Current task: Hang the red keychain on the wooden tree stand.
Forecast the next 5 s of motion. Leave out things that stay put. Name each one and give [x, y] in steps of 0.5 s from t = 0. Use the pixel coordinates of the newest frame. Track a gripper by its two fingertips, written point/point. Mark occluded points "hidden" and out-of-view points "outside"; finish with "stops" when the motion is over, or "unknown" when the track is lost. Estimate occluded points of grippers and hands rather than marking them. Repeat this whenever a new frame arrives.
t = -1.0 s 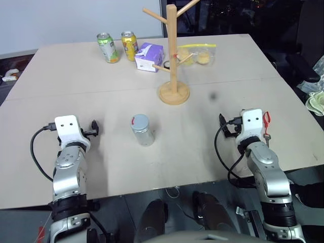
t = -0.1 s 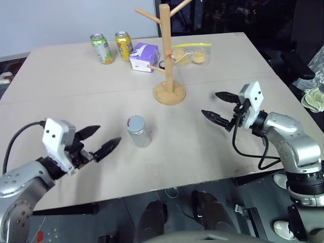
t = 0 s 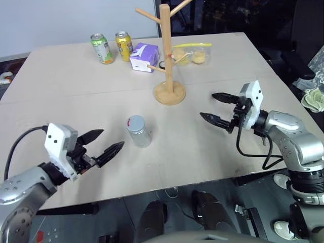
silver bottle: [139, 132] [139, 132] [139, 132] [139, 131] [124, 123] [65, 99] [47, 107] [42, 110] [41, 113] [40, 114] [39, 115]
left gripper: [104, 130]/[125, 141] [125, 131]/[146, 140] [130, 127]/[153, 135] [131, 125]/[153, 132] [117, 118]/[135, 121] [55, 96]/[75, 93] [37, 102]/[56, 100] [25, 107]/[53, 105] [14, 111]/[46, 109] [64, 105]/[89, 111] [160, 102]/[169, 121]
right gripper: [199, 113]/[211, 95] [189, 128]/[195, 104] [184, 135]/[188, 108] [184, 136]/[188, 109] [180, 132]/[185, 105] [164, 122]/[173, 97] [159, 119]/[169, 95] [159, 120]/[169, 96] [164, 123]/[175, 100] [196, 121]/[212, 106] [241, 119]/[266, 116]

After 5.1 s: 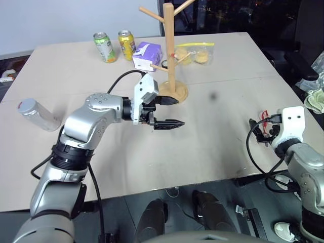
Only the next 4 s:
red keychain with key: [265, 128] [265, 128] [264, 126] [255, 120] [225, 102] [189, 78] [178, 71] [176, 72] [174, 73]
left gripper: [179, 101]/[185, 123] [184, 104]/[189, 126] [183, 103]/[189, 126] [180, 100]/[187, 122] [163, 93]/[174, 112] [141, 82]/[158, 97] [139, 74]/[157, 88] [141, 75]/[159, 90] [140, 77]/[157, 92]
right gripper: [251, 119]/[277, 117] [252, 124]/[276, 123] [256, 125]/[270, 124] [254, 122]/[257, 121] [225, 106]/[227, 104] [192, 82]/[194, 79] [182, 73]/[183, 71] [179, 77]/[183, 72] [177, 82]/[185, 73]

